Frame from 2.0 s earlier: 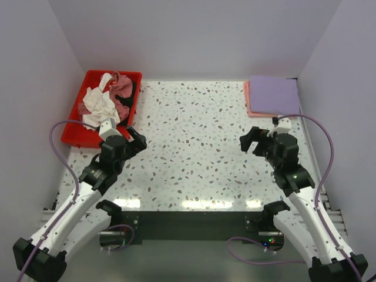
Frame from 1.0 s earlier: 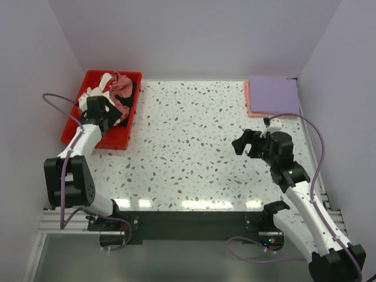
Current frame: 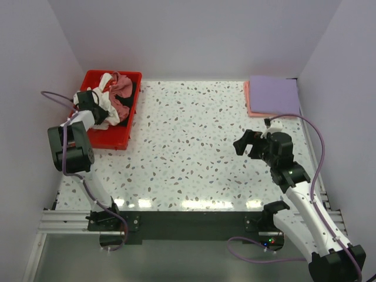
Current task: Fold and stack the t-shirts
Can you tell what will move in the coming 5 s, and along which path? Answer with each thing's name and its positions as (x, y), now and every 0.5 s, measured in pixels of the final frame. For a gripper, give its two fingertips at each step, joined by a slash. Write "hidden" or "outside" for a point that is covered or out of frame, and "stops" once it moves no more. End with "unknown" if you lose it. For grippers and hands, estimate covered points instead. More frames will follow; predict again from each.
white Coca-Cola t-shirt: (100, 105) (99, 95) (86, 102) (117, 100) (165, 106) (221, 121) (218, 142) (210, 149) (209, 151) (210, 151) (212, 149)
robot's left gripper: (104, 118)/(106, 115) (88, 91)/(89, 91) (67, 48)/(67, 48) (128, 42)/(128, 42) (208, 61)/(208, 61) (249, 76)/(249, 76) (200, 109)/(200, 109) (167, 147)/(167, 147) (163, 152)/(163, 152) (162, 151)/(163, 151) (161, 150)/(161, 150)
robot's right gripper: (234, 143)/(253, 144) (234, 144)/(252, 145) (234, 144)/(252, 145) (234, 144)/(252, 145) (234, 143)/(253, 145) (240, 142)/(259, 145) (238, 146)/(257, 149) (236, 145)/(255, 148) (243, 131)/(264, 137) (251, 141)/(265, 148) (258, 140)/(258, 140)

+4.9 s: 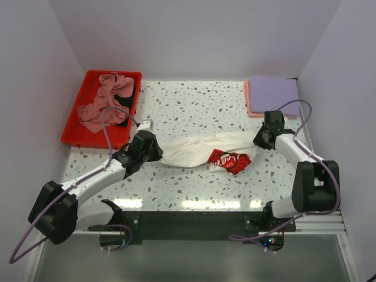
white Coca-Cola t-shirt: (210, 151) (222, 138) (225, 122) (230, 130) (226, 138) (221, 150) (220, 152) (218, 152) (210, 157) (200, 161) (190, 162)
robot's left gripper: (161, 151)/(161, 151) (149, 116)/(149, 116) (128, 91)/(129, 91) (117, 91)/(117, 91) (137, 105)/(154, 98) (143, 121)/(161, 114) (158, 129)/(176, 125) (158, 139)/(176, 136) (143, 165)/(161, 159) (137, 177)/(154, 169) (136, 176)/(154, 169)
robot's right gripper: (256, 143)/(257, 143) (280, 113)/(280, 113) (314, 83)/(314, 83) (346, 74)/(347, 74) (272, 71)/(279, 73) (252, 101)/(273, 106) (235, 138)/(254, 141) (226, 146)/(244, 147) (215, 146)/(233, 145) (196, 148)/(214, 143) (191, 152)/(209, 145)

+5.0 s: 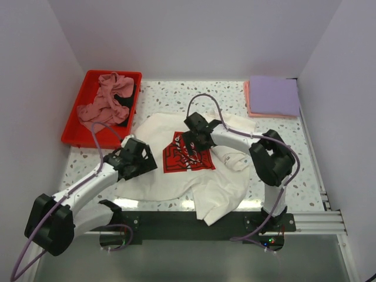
white Coca-Cola t-shirt: (189, 162) (187, 162) (187, 158) (190, 142) (190, 137) (190, 137) (190, 137) (188, 134) (186, 132) stops
robot's left gripper: (136, 174)/(155, 167) (148, 149)/(166, 144) (155, 145)/(173, 141) (161, 124)/(178, 121) (161, 124)/(179, 121) (150, 155)/(168, 152) (144, 159)/(163, 155) stops
robot's right gripper: (193, 152)/(210, 146) (219, 145)/(239, 144) (216, 132)/(235, 132) (213, 107)/(230, 106) (216, 109)/(234, 108) (231, 154)/(251, 157) (234, 179)/(240, 181) (224, 165)/(224, 165) (200, 150)/(211, 149) (203, 157)/(218, 156) (197, 153)/(210, 155)

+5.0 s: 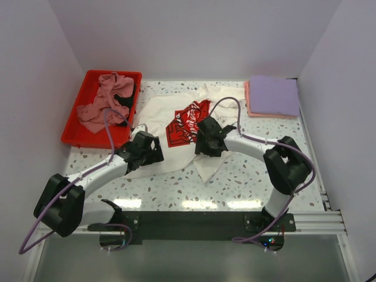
white Coca-Cola t-shirt: (186, 132) (186, 132) (190, 136) (194, 140) (194, 140) (197, 144) (198, 150) (198, 155) (198, 157) (199, 157) (200, 154)
robot's left gripper: (142, 160)/(161, 156) (142, 161)/(161, 156) (142, 161)/(160, 156) (141, 160)/(160, 156) (149, 153)/(167, 148) (146, 158)/(164, 154) (143, 170)/(161, 164) (135, 174)/(154, 165) (148, 148)/(167, 143) (152, 149)/(170, 145) (149, 154)/(168, 150)
robot's right gripper: (198, 153)/(210, 155) (207, 155)/(207, 155) (242, 180)/(242, 180) (242, 182)/(264, 188) (209, 168)/(229, 169) (216, 176)/(236, 177) (221, 190)/(242, 192) (217, 169)/(238, 169) (211, 109)/(230, 113) (214, 103)/(230, 107) (208, 94)/(223, 100)

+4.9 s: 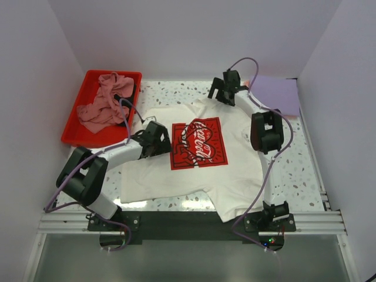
white Coca-Cola t-shirt: (200, 157) (200, 149) (201, 149) (201, 153) (197, 167) (197, 167) (197, 167) (197, 167) (197, 167) (197, 167) (198, 164)
robot's left gripper: (150, 153)/(168, 148) (149, 154)/(168, 150) (146, 156)/(165, 152) (143, 165)/(161, 161) (137, 178)/(155, 171) (143, 164)/(161, 158) (146, 165)/(164, 160) (146, 163)/(164, 158) stops
robot's right gripper: (210, 97)/(225, 102) (200, 81)/(210, 90) (208, 90)/(220, 100) (220, 104)/(233, 114) (231, 131)/(246, 141) (220, 117)/(239, 119) (233, 123)/(249, 126) (239, 123)/(250, 126) (244, 124)/(244, 124) (241, 116)/(242, 116) (235, 101)/(235, 101)

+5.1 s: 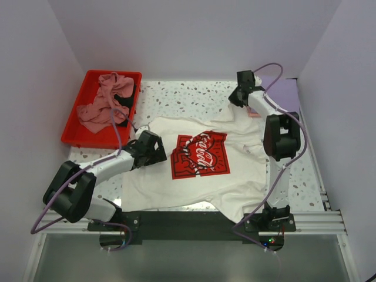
white Coca-Cola t-shirt: (199, 163) (199, 162) (199, 162) (199, 162) (199, 162) (199, 162) (198, 162) (197, 160) (197, 159) (198, 159) (198, 154)
robot's left gripper: (145, 162)/(163, 157) (145, 161)/(163, 157) (143, 162)/(162, 157) (143, 161)/(162, 156) (143, 161)/(162, 156) (143, 162)/(161, 157) (143, 162)/(161, 157) (143, 162)/(161, 157) (143, 157)/(162, 153) (148, 132)/(166, 127) (152, 126)/(169, 122)
robot's right gripper: (232, 101)/(232, 101) (219, 82)/(224, 91) (220, 106)/(232, 110) (223, 117)/(232, 119) (223, 113)/(229, 115) (222, 112)/(223, 112) (209, 106)/(209, 107) (189, 92)/(195, 95) (194, 96)/(211, 99) (216, 115)/(234, 117) (222, 115)/(239, 118)

